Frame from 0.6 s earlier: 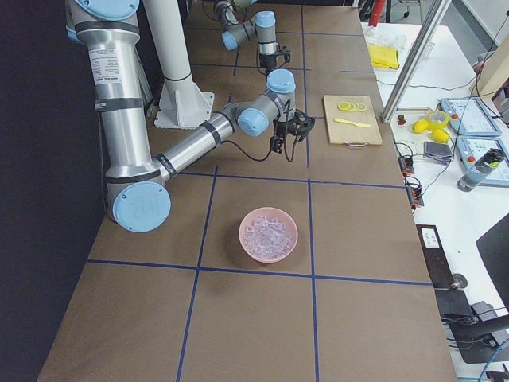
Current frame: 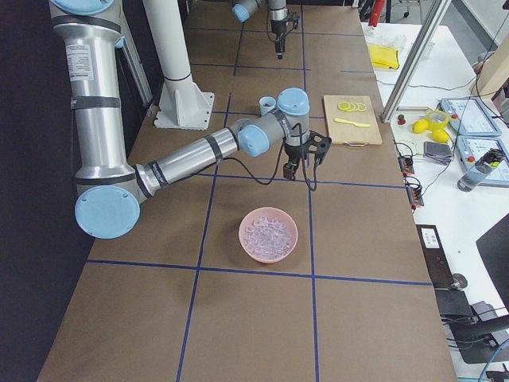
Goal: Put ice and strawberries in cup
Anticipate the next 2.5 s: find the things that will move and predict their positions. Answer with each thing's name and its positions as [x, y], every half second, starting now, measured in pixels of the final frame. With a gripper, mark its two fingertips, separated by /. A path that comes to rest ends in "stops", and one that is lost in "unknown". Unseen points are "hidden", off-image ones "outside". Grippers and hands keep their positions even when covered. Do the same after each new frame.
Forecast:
right gripper: [286, 177]/[293, 180] [309, 224]/[310, 226] [311, 236]/[311, 238] [310, 242]/[309, 245] [310, 248]/[307, 252] [310, 249]/[306, 252]
left gripper: [280, 59]/[281, 57] [286, 16]/[287, 15] outside outside outside outside

